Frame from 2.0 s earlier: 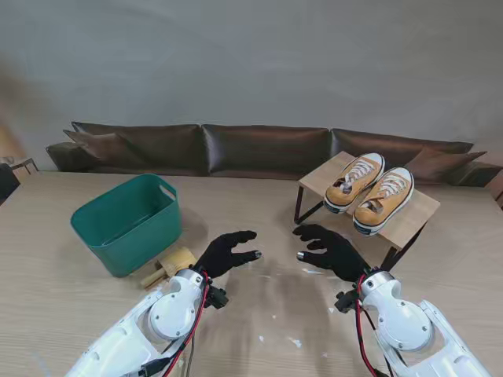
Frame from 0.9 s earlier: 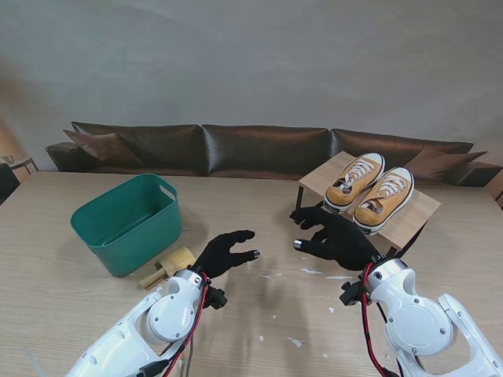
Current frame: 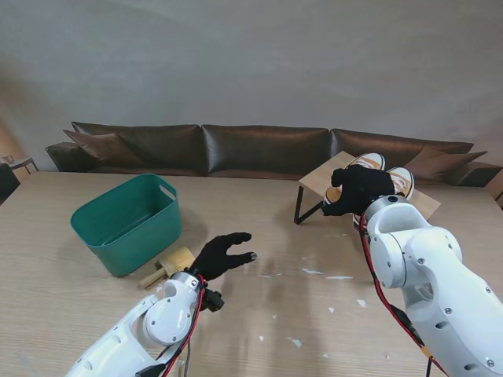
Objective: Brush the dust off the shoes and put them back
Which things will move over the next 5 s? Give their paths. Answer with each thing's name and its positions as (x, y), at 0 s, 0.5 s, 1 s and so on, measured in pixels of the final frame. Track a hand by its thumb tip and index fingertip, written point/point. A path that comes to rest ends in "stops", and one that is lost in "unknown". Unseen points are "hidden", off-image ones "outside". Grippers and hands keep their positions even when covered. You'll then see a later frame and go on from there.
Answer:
orange canvas sneaker: (354, 182) (354, 182) (354, 182) (354, 182) (354, 180) (349, 180) (335, 179) (306, 187) (272, 210) (264, 234) (255, 254)
left black-gloved robot hand: (255, 256)/(251, 236) (255, 257)/(251, 237) (255, 257)/(249, 238) (254, 257)/(249, 239) (253, 258)/(248, 240) (252, 258)/(247, 241) (251, 257)/(244, 241) (245, 258)/(239, 240) (241, 260)/(235, 241) (238, 261)/(231, 243) (237, 261)/(230, 242)
right black-gloved robot hand: (322, 208)/(332, 184) (325, 211)/(333, 188) (324, 216)/(333, 188) (327, 215)/(330, 188) (328, 216)/(326, 188) (329, 217)/(325, 188) (324, 218)/(318, 186) (306, 230)/(297, 195) (274, 253)/(267, 221) (265, 272)/(258, 242) (257, 291)/(248, 262)

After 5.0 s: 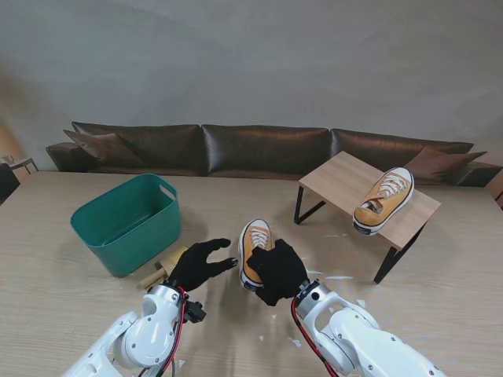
orange canvas sneaker: (255, 254) (251, 267) (251, 271) stops
right black-gloved robot hand: (257, 291)/(248, 262) (251, 306)/(241, 278) (246, 315)/(234, 287) (249, 311)/(238, 285) (253, 300)/(249, 272) (272, 265)/(273, 235) (306, 232)/(313, 202) (341, 215)/(354, 187) (353, 219)/(367, 194) (353, 229)/(363, 204) (356, 233)/(361, 205)

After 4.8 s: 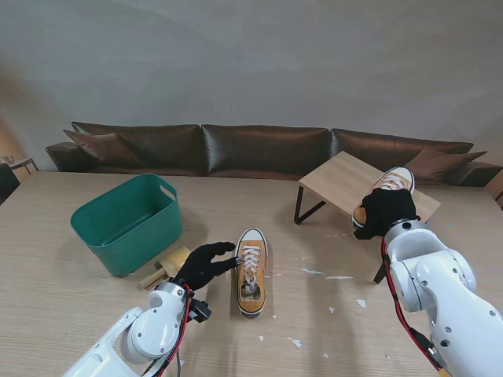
orange canvas sneaker: (384, 200) (384, 199) (381, 196) (372, 192) (352, 180) (316, 191) (285, 209) (276, 229) (277, 242) (280, 250) (282, 255)
right black-gloved robot hand: (354, 233)/(362, 206) (359, 232)/(361, 203) (360, 230)/(358, 199) (355, 226)/(351, 193) (338, 216)/(333, 183) (306, 231)/(302, 196) (277, 251)/(275, 216) (269, 269)/(266, 235) (270, 278)/(267, 246) (273, 282)/(269, 250) (276, 284)/(272, 255)

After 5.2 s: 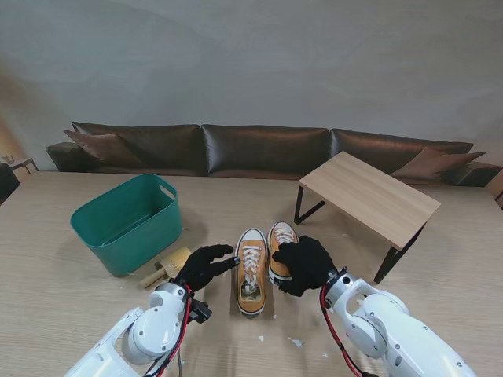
left black-gloved robot hand: (239, 260)/(233, 250) (240, 260)/(233, 250) (240, 260)/(233, 251) (240, 261)/(234, 251) (228, 267)/(221, 254) (214, 274)/(204, 258) (192, 278)/(183, 263) (168, 281)/(161, 267) (171, 279)/(164, 265) (174, 277)/(167, 261) (176, 276)/(173, 254)
right black-gloved robot hand: (277, 284)/(273, 257) (281, 303)/(275, 278) (279, 306)/(277, 284) (278, 280)/(277, 261) (282, 269)/(283, 251) (289, 261)/(291, 245) (289, 260)/(292, 245) (288, 262)/(291, 247) (287, 263)/(289, 249) stops

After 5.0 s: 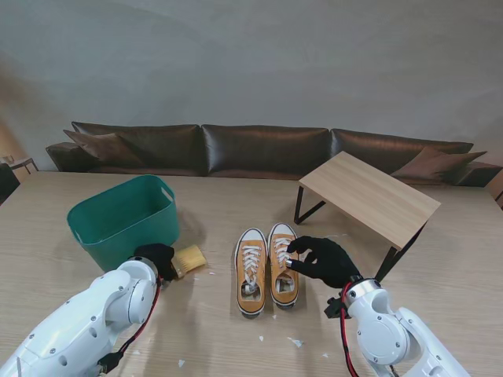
wooden brush with yellow bristles: (179, 265) (186, 263) (190, 260) (194, 258) (199, 251) (226, 243) (232, 255) (215, 263) (213, 243) (229, 240) (218, 258)
left black-gloved robot hand: (176, 276)/(173, 254) (181, 274)/(178, 252) (183, 271)/(181, 251) (186, 272)/(184, 252) (191, 266)/(189, 247) (215, 256)/(215, 238) (219, 267)/(221, 248) (200, 276)/(204, 255) (200, 255)/(203, 235) (219, 251)/(220, 232) (205, 269)/(209, 249)

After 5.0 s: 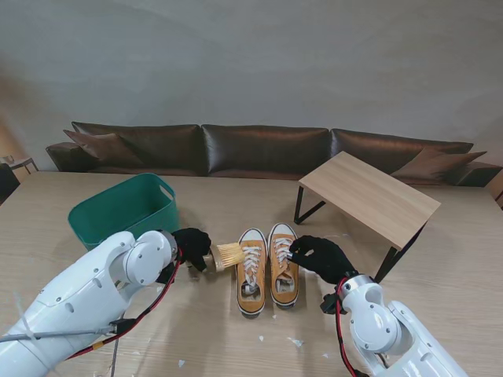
wooden brush with yellow bristles: (218, 258) (215, 251) (235, 238) (250, 236) (265, 233) (256, 238) (246, 235) (260, 227) (265, 231) (245, 235) (229, 238)
left black-gloved robot hand: (205, 269)/(209, 249) (202, 262)/(206, 241) (222, 248)/(227, 229) (237, 245)/(242, 226) (251, 241)/(258, 223) (240, 246)/(249, 228) (231, 243)/(240, 225) (245, 235)/(253, 217) (251, 239)/(257, 221) (231, 244)/(239, 225) (214, 249)/(223, 229)
right black-gloved robot hand: (288, 256)/(290, 250) (290, 252)/(293, 246) (294, 245)/(298, 238) (295, 241)/(299, 235) stops

